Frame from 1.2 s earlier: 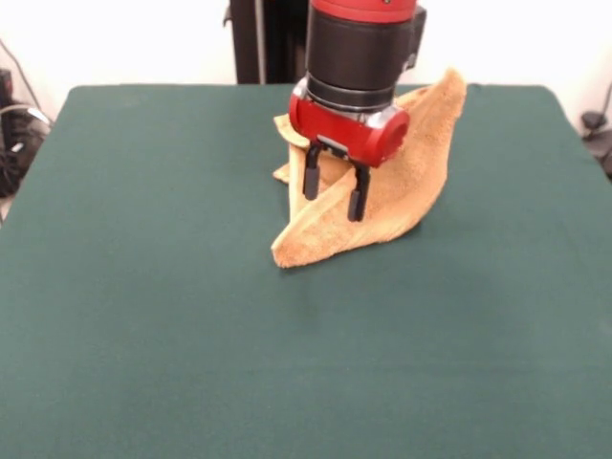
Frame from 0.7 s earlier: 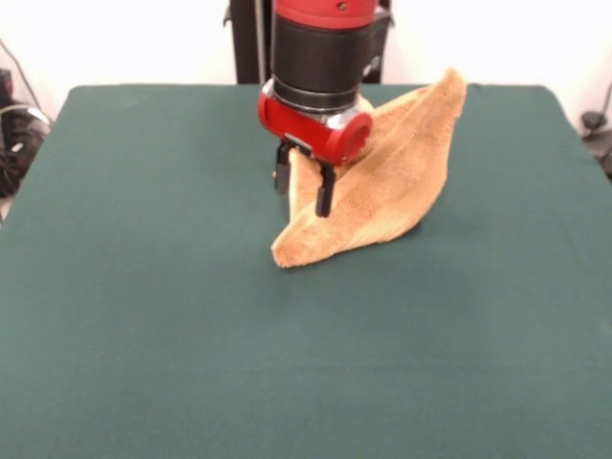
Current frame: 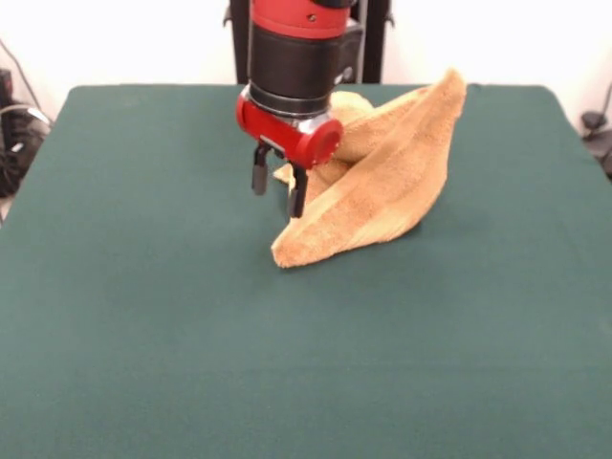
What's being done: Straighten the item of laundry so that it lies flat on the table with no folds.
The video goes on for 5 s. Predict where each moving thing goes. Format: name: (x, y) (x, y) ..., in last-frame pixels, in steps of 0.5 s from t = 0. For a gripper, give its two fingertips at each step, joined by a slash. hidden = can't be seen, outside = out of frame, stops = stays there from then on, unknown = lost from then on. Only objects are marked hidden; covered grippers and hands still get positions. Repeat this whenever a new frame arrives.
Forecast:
orange towel: (368, 173) (368, 173) (368, 173) (367, 173) (363, 174) (365, 174) (375, 173) (379, 172) (378, 172) (378, 172) (388, 172)
red and black robot gripper: (258, 192)/(295, 215) (295, 180)/(334, 202) (316, 175)/(353, 198) (293, 185)/(325, 208) (284, 192)/(313, 216) (287, 194)/(316, 217) (305, 174)/(338, 197) (310, 162)/(343, 185) (295, 163)/(325, 186) (342, 147)/(375, 170) (380, 140)/(412, 162)

